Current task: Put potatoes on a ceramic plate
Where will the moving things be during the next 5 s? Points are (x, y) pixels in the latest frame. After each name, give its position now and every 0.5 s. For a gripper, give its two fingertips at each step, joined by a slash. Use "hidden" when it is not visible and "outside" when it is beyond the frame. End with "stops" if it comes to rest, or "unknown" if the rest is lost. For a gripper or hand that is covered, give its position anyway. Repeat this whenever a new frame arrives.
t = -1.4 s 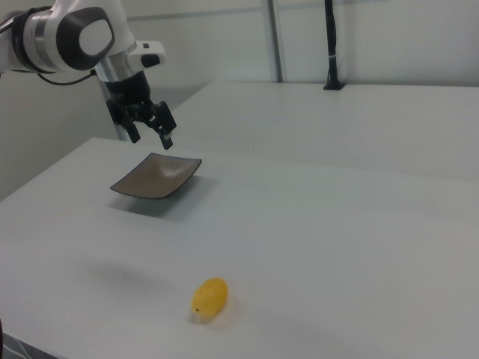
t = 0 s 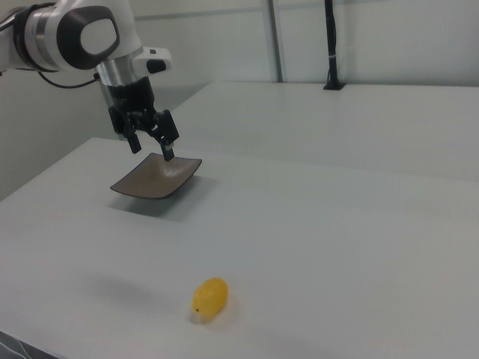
yellow potato: (210, 298) (210, 298) (210, 298) (210, 298) (210, 298) (209, 298) (209, 298) (211, 293) (215, 260) (204, 200) (173, 152)
gripper: (169, 161)/(139, 154) (177, 206)/(144, 199) (180, 243)/(145, 235) (198, 274)/(164, 266) (219, 285)/(186, 276) (228, 297)/(196, 288) (229, 308)/(197, 299) (225, 309)/(202, 303) (234, 275)/(212, 271) (223, 210)/(201, 208) (189, 159)/(167, 158)

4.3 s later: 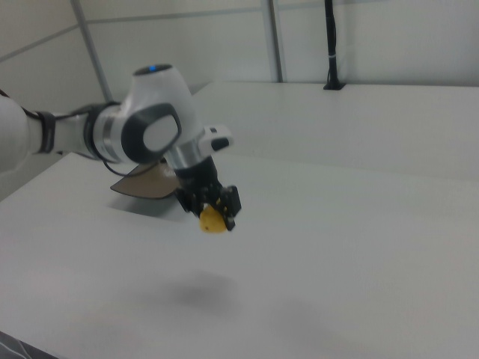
yellow potato: (215, 216) (182, 163) (163, 145) (148, 134) (149, 144) (152, 155) (155, 167) (157, 176) stops
gripper: (232, 230)/(210, 227) (199, 172)/(177, 171) (178, 149)/(156, 147) (163, 142)/(146, 138) (162, 151)/(145, 147) (164, 168)/(147, 164) (166, 175)/(149, 171) (169, 171)/(144, 167) (160, 142)/(134, 139) (144, 131)/(118, 125) (142, 147)/(115, 140)

